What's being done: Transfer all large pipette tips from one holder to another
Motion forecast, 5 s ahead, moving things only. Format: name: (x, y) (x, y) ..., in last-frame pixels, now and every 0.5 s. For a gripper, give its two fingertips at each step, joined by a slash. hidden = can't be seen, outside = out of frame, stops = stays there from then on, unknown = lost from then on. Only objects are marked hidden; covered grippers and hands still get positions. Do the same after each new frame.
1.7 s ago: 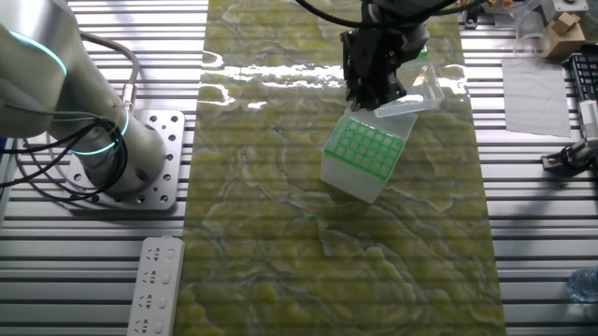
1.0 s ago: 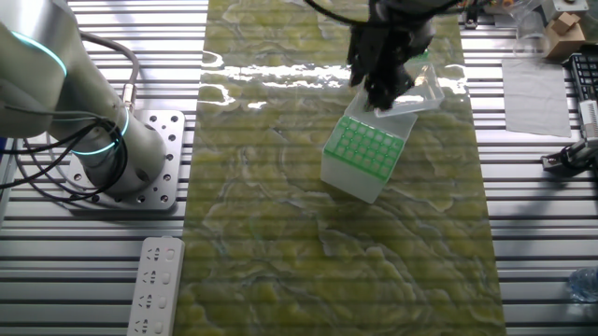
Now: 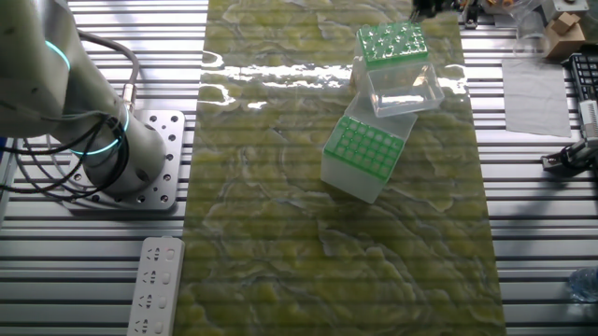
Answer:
large clear pipette tip: (404, 49) (404, 49) (404, 49) (404, 49) (404, 49) (404, 49) (404, 49) (406, 43) (413, 27) (420, 14) (424, 8)
gripper: (414, 23)/(414, 23) (419, 27)/(419, 27) (413, 27)/(415, 35) (411, 28)/(414, 35) (417, 24)/(418, 32) (412, 27)/(414, 35) (409, 30)/(410, 38) (411, 30)/(412, 33) (420, 11)/(421, 15) outside outside

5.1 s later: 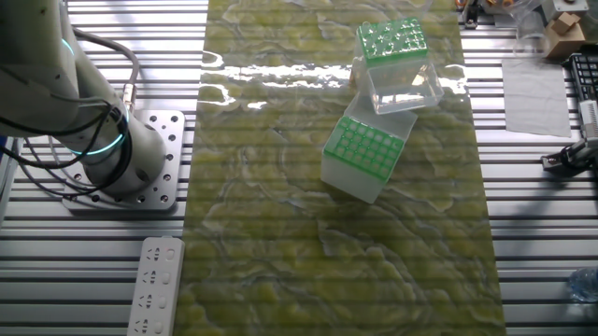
large clear pipette tip: (425, 7) (413, 35) (392, 69) (365, 94) (360, 97) (357, 101) (354, 105) (351, 111) (350, 119) (348, 128) (346, 137)
gripper: outside (435, 10)/(437, 15) (396, 58)/(399, 63) (369, 75)/(372, 80) (370, 75)/(372, 79) (368, 80)/(371, 85) (363, 83)/(366, 87) (357, 87)/(360, 91) (353, 82)/(362, 97) (364, 60)/(373, 79) (383, 34)/(391, 52)

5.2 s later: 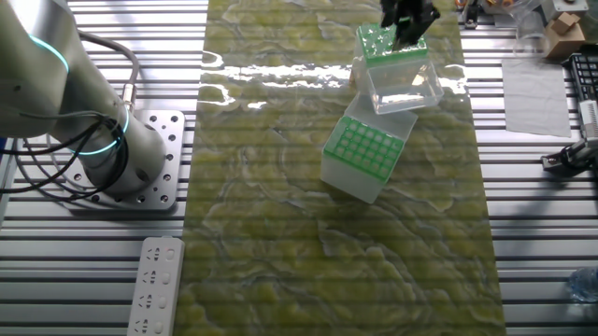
gripper: (389, 25)/(397, 43) (398, 8)/(405, 25) (401, 6)/(407, 22) (403, 9)/(408, 25) (403, 13)/(407, 22) (400, 9)/(411, 24) (395, 10)/(405, 24) (393, 12)/(404, 26) (392, 14)/(402, 27) (391, 16)/(402, 29) (393, 21)/(399, 27)

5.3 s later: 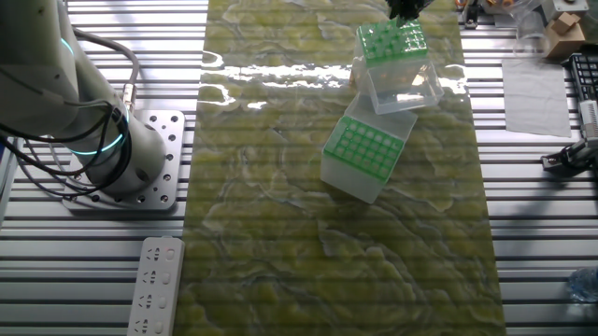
large clear pipette tip: (390, 40) (392, 33) (395, 22) (399, 13) (403, 8) hidden hidden hidden hidden (378, 76) (358, 89)
gripper: (393, 21)/(399, 27) (397, 16)/(400, 18) (400, 1)/(403, 4) outside outside outside outside outside (405, 39)/(409, 43) (382, 59)/(385, 63) (363, 66)/(367, 70)

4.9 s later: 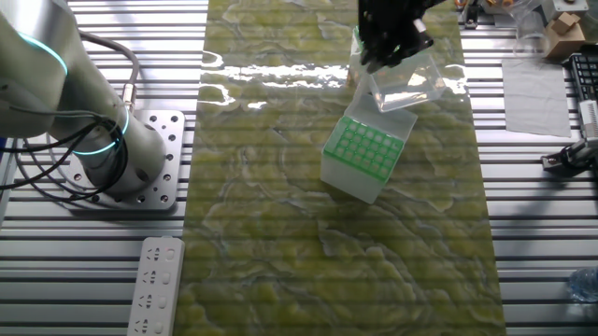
large clear pipette tip: (360, 88) (353, 93) (350, 99) (348, 111) (344, 126) (341, 138) stops
gripper: (367, 65)/(371, 69) (361, 69)/(364, 73) (358, 75)/(362, 79) (354, 77)/(363, 86) (361, 61)/(375, 78) (382, 31)/(393, 48) (401, 13)/(410, 29) (403, 15)/(408, 31) (404, 20)/(410, 36) (403, 24)/(408, 39) (403, 26)/(407, 41)

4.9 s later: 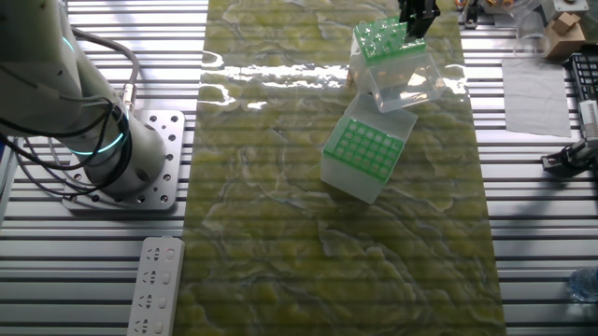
large clear pipette tip: (394, 50) (394, 50) (394, 50) (398, 40) (406, 23) (413, 15) (418, 12) (423, 10) (399, 61) (382, 88) (368, 97)
gripper: (403, 26)/(408, 41) (402, 30)/(405, 40) (401, 33)/(404, 40) (405, 26)/(407, 29) outside/(412, 2) outside outside outside (415, 47)/(419, 51) (386, 73)/(390, 76) (370, 84)/(374, 87)

